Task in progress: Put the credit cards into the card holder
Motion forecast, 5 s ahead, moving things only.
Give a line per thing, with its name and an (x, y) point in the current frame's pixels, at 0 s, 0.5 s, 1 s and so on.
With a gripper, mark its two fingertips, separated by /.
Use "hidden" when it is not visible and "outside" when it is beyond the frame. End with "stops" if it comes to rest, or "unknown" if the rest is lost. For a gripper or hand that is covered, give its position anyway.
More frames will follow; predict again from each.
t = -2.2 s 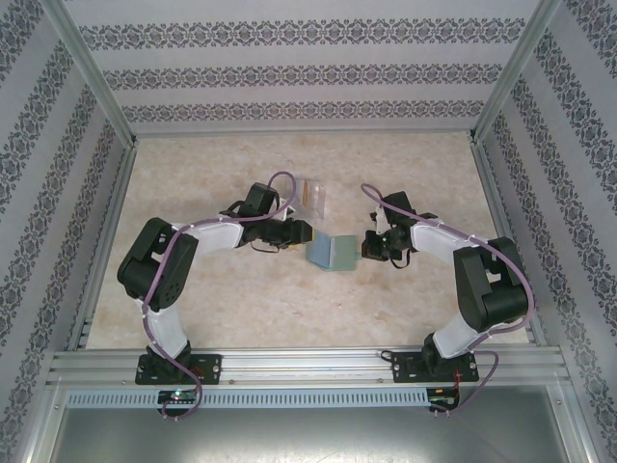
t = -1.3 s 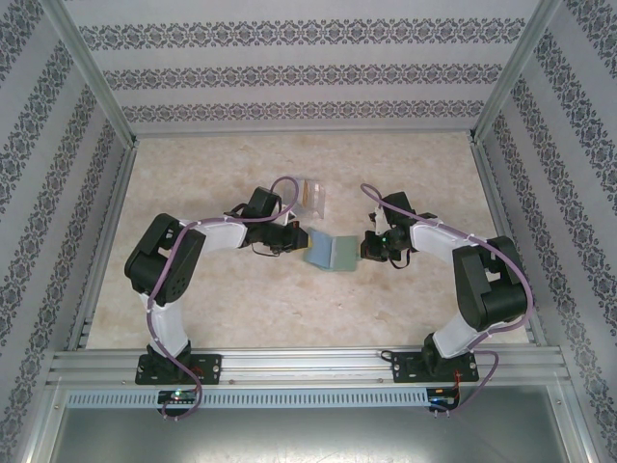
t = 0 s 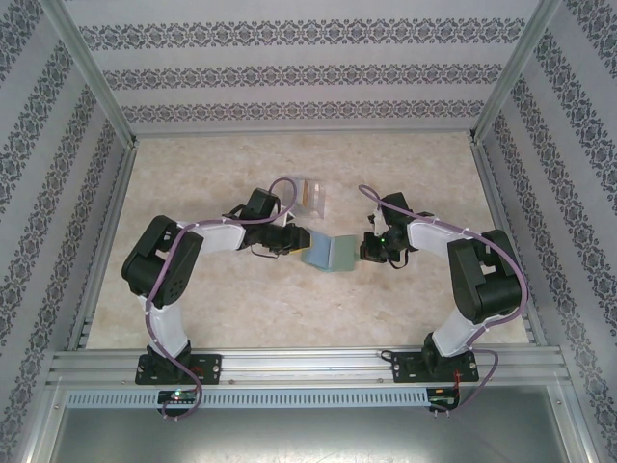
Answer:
robot's left gripper: (306, 248)/(312, 246) (305, 248)/(309, 246) (306, 247)/(308, 246) (307, 243)/(308, 243) (311, 232)/(311, 232) (299, 240)/(299, 239) (304, 236)/(305, 236) (313, 241)/(313, 240) (317, 241)/(317, 241) (326, 240)/(326, 240) (301, 235)/(302, 235)
robot's right gripper: (363, 258)/(364, 258) (364, 258)/(364, 258) (363, 258)/(364, 259) (356, 253)/(371, 256) (350, 211)/(367, 213) (332, 226)/(348, 231) (335, 229)/(351, 234) (338, 238)/(355, 245) (326, 239)/(343, 247) (332, 236)/(344, 247) (338, 237)/(345, 245)

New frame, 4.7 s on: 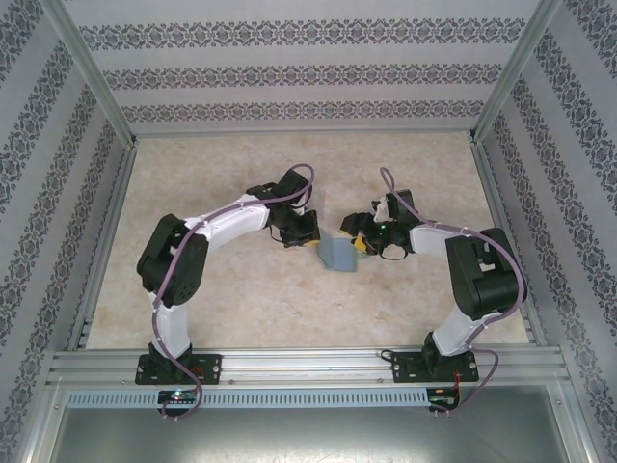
green and blue card holder: (337, 252) (314, 250) (317, 251) (319, 256) (326, 256) (343, 249) (351, 249) stops
robot's left gripper: (316, 241)/(317, 241) (295, 237)/(296, 236) (306, 237)/(306, 237) (313, 243)/(313, 243) (315, 248)/(316, 248) (326, 239)/(326, 239) (331, 245)/(331, 245) (330, 246)/(331, 245) (318, 252)/(323, 251) (307, 252)/(313, 251) (299, 235)/(308, 234)
robot's right gripper: (340, 230)/(351, 242) (328, 240)/(336, 247) (326, 241)/(332, 246) (323, 238)/(329, 244) (346, 230)/(353, 237) (352, 232)/(359, 237) (358, 245)/(364, 249) (358, 255)/(364, 259) (359, 256)/(363, 258) (358, 252)/(365, 256) (352, 244)/(360, 247)

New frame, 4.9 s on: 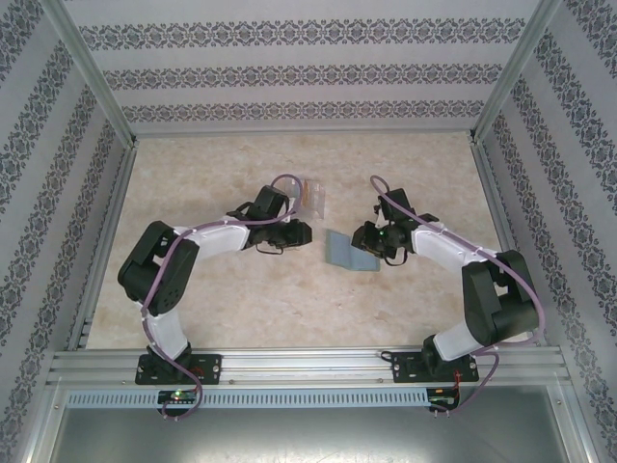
orange credit card: (307, 194) (307, 194) (307, 194) hidden hidden hidden hidden (296, 196) stops
robot's left gripper: (303, 240)/(310, 239) (283, 216)/(298, 215) (257, 203)/(287, 197) (273, 179)/(305, 182) (279, 189)/(308, 194) (275, 190)/(304, 196) (268, 189)/(296, 195) (273, 188)/(292, 192) (277, 185)/(290, 188) (277, 187)/(295, 191) (278, 195)/(295, 200)
robot's right gripper: (355, 245)/(364, 249) (339, 251)/(345, 252) (330, 213)/(344, 216) (363, 204)/(383, 213) (375, 208)/(403, 218) (381, 209)/(413, 220) (381, 209)/(413, 220) (373, 210)/(405, 221) (371, 205)/(401, 216) (370, 206)/(401, 216) (367, 209)/(397, 218)

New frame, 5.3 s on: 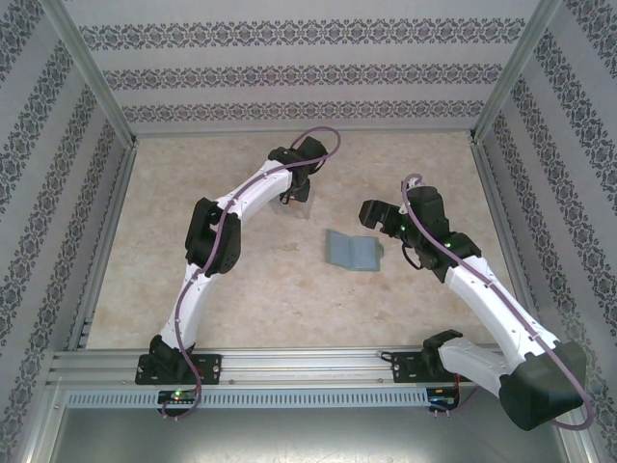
orange credit card: (293, 196) (291, 195) (290, 195) (288, 195) (286, 195) (286, 195) (286, 195) (286, 195) (286, 195) (282, 195) (278, 193)
clear plastic card stand: (293, 197) (291, 196) (289, 196) (287, 196) (285, 196) (285, 196) (285, 196) (285, 196) (285, 196) (282, 195) (277, 195)
robot's left gripper: (277, 190)/(294, 194) (276, 189)/(293, 194) (273, 187)/(290, 192) (274, 187)/(285, 190) (271, 184)/(283, 187) (270, 183)/(285, 187) (268, 185)/(284, 189) (267, 187)/(287, 193) (264, 186)/(283, 191) (261, 184)/(279, 189) (265, 185)/(274, 188)

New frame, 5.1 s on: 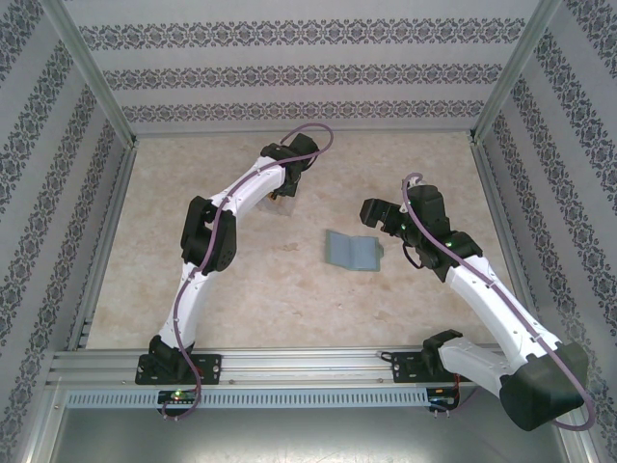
orange credit card: (278, 193) (276, 192) (281, 193) (298, 178) (330, 186) (350, 193) (352, 196) (354, 200) (358, 227) (357, 250) (354, 253)
robot's left gripper: (266, 185)/(273, 187) (269, 186)/(270, 186) (275, 184)/(276, 184) (293, 173)/(293, 173) (323, 191)/(324, 191) (341, 190)/(342, 190) (343, 195)/(343, 195) (343, 194)/(344, 193) (322, 214)/(336, 211) (313, 241)/(326, 242) (310, 245)/(319, 246)
robot's right gripper: (368, 208)/(399, 217) (368, 207)/(399, 217) (369, 207)/(400, 216) (352, 211)/(379, 217) (354, 202)/(367, 211) (353, 200)/(361, 210) (358, 200)/(362, 204) (362, 202)/(362, 202) (366, 232)/(366, 232) (366, 251)/(366, 251) (362, 251)/(362, 251)

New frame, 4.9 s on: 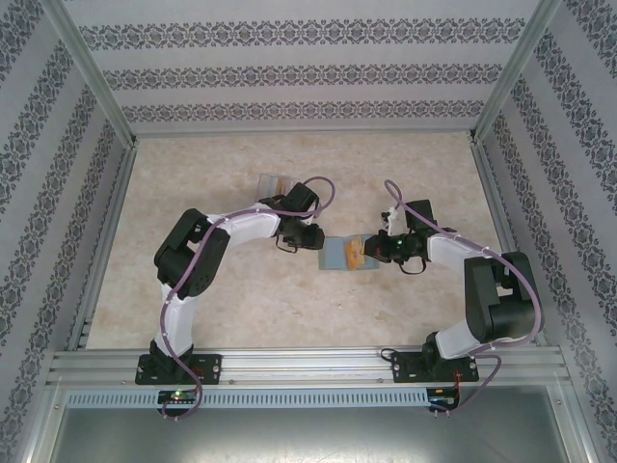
orange credit card: (355, 253) (351, 252) (347, 252) (343, 255) (340, 255) (335, 255) stops
robot's left gripper: (310, 245)/(319, 246) (309, 244)/(316, 245) (308, 244)/(315, 245) (308, 245)/(313, 245) (308, 244)/(313, 245) (308, 244)/(313, 245) (307, 244)/(315, 245) (304, 243)/(320, 245) (307, 247)/(335, 254) (311, 249)/(340, 262) (311, 249)/(336, 262)
robot's right gripper: (362, 252)/(362, 252) (358, 248)/(358, 248) (356, 253)/(356, 253) (352, 255)/(352, 255) (350, 256)/(350, 256) (342, 259)/(342, 259) (335, 260)/(338, 262) (339, 251)/(349, 257) (366, 238)/(377, 246) (373, 235)/(384, 243) (375, 235)/(387, 243)

